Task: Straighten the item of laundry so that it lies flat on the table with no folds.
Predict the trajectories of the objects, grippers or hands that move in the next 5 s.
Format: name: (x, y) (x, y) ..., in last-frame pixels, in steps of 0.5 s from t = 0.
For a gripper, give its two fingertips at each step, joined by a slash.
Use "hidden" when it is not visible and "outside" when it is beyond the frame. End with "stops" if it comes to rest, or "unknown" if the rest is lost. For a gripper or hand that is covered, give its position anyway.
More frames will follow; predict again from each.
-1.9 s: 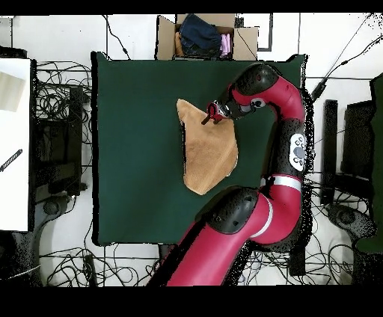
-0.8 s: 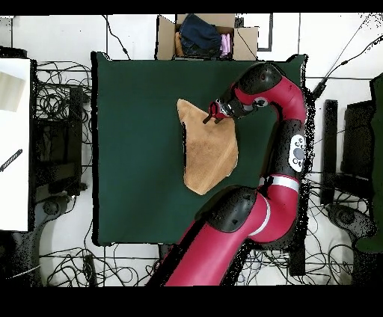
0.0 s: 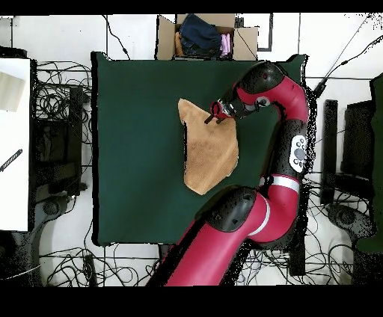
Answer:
gripper: (207, 122)/(215, 122) (210, 119)/(219, 118) (213, 115)/(222, 114) (215, 115)/(223, 115) (217, 116)/(226, 115) (220, 117)/(228, 116) (222, 118)/(230, 117) (220, 121)/(228, 120) (217, 123)/(224, 122) stops

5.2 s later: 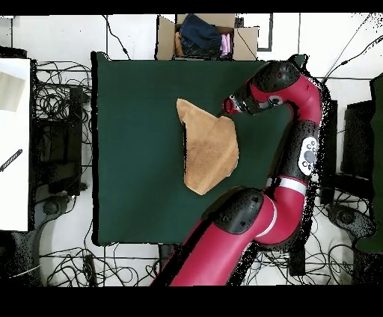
gripper: (220, 114)/(228, 112) (228, 93)/(237, 90) (234, 87)/(244, 83) (230, 96)/(240, 93) (224, 110)/(233, 107) (220, 117)/(228, 115) (221, 118)/(230, 116) (222, 123)/(230, 121) stops

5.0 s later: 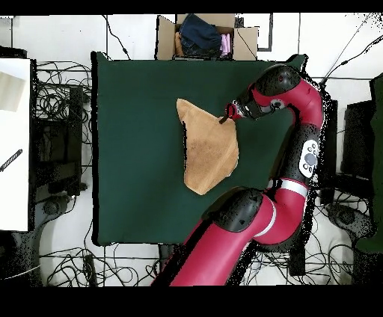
tan towel: (208, 148) (208, 148) (208, 148) (208, 148) (208, 148) (208, 148) (207, 148) (208, 144) (209, 139) (214, 133) (217, 129)
gripper: (222, 122)/(230, 121) (216, 124)/(223, 123) (210, 127)/(217, 125) (210, 127)/(218, 126) (210, 128)/(217, 126) (213, 126)/(213, 126) (213, 126)/(213, 126) (214, 121)/(214, 121) (214, 113)/(214, 113) (216, 109)/(216, 109) (218, 105)/(218, 105)

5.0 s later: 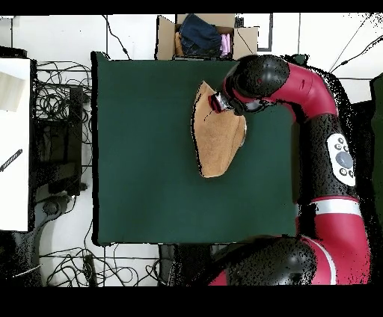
tan towel: (217, 129) (217, 129) (219, 134) (220, 139) (221, 141) (222, 143) (223, 145) (223, 148) (222, 151) (222, 155) (220, 158)
gripper: (218, 105)/(218, 105) (221, 105)/(221, 105) (224, 116)/(224, 116) (227, 120)/(227, 120) (226, 121)/(226, 121) (228, 122)/(228, 122) (227, 127)/(227, 127) (227, 132)/(227, 132) (225, 136)/(225, 136) (224, 139)/(224, 139) (223, 143)/(223, 143)

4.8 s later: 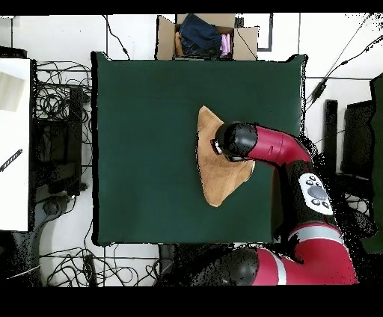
tan towel: (222, 157) (216, 159) (212, 160) (209, 160) (207, 160) (204, 159) (199, 158) (193, 160) (192, 160) (190, 161) (183, 164)
gripper: (225, 143)/(225, 143) (211, 144)/(211, 144) (194, 149)/(194, 149) (190, 149)/(190, 149) (186, 151)/(186, 151) (182, 149)/(182, 149) (174, 151)/(174, 151) (163, 154)/(163, 154) (163, 155)/(163, 155) (158, 160)/(158, 160) (146, 166)/(146, 166)

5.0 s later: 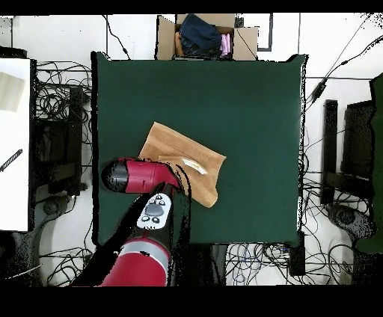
gripper: (147, 165)/(147, 165) (147, 167)/(147, 167) (143, 167)/(152, 165) (141, 166)/(152, 164) (138, 165)/(149, 163) (146, 159)/(157, 158) (148, 157)/(159, 156) (148, 157)/(159, 156) (145, 158)/(156, 157) (130, 161)/(141, 160) (118, 163)/(129, 163)

